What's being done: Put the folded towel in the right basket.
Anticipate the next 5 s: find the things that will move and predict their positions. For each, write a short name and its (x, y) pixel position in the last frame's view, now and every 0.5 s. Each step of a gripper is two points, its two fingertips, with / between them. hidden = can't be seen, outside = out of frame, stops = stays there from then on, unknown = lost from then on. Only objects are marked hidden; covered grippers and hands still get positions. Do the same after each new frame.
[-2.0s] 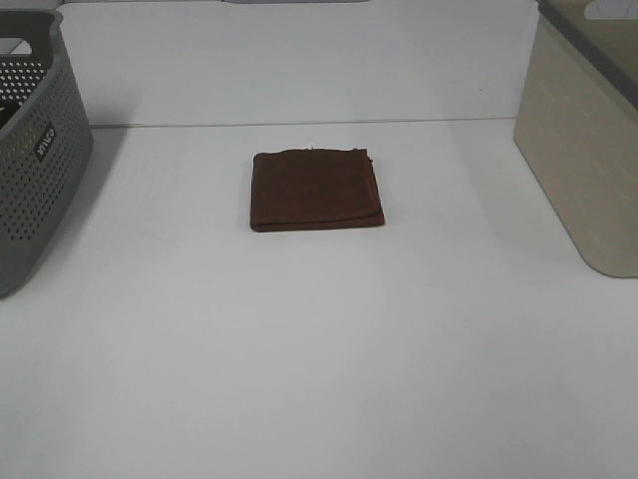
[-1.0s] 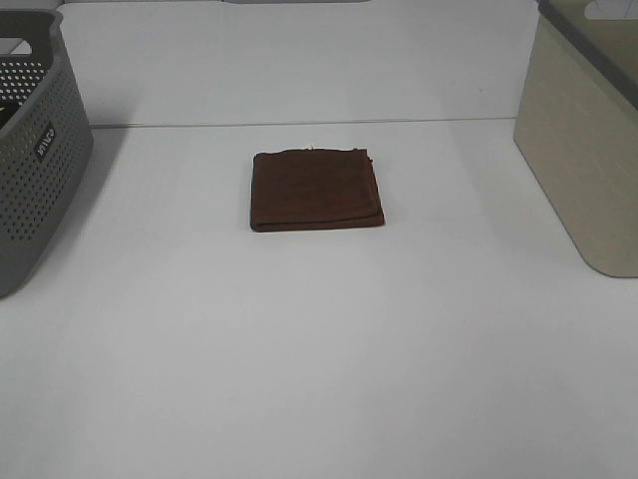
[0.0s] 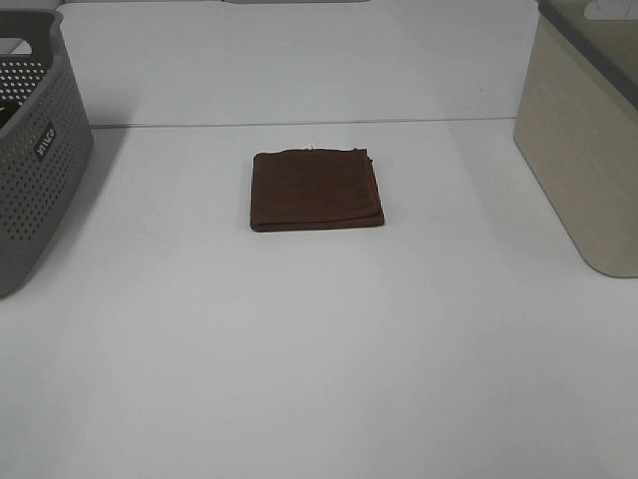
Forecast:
black robot gripper: outside outside outside outside outside outside outside (414, 60)/(464, 66) (365, 144)/(411, 155) (364, 177)/(404, 193) (359, 168)/(387, 176)

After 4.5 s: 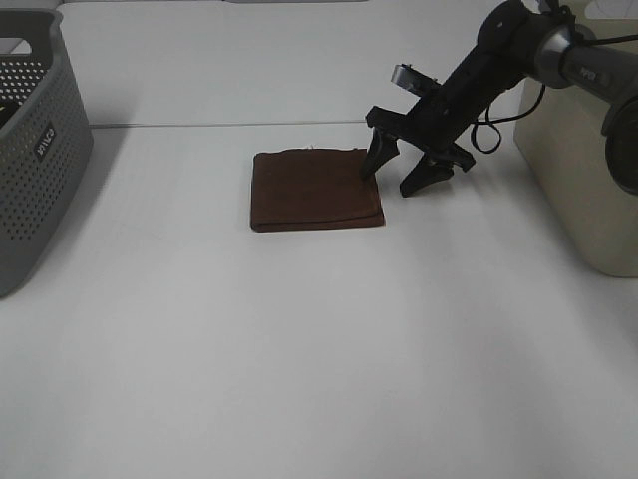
folded brown towel: (316, 190) (321, 179) (327, 168) (401, 49) (516, 13) (605, 30) (624, 58) hidden hidden hidden hidden
black robot gripper: (364, 180)/(404, 196) (359, 167)/(386, 175) (353, 154)/(368, 154) outside outside outside outside outside outside outside outside

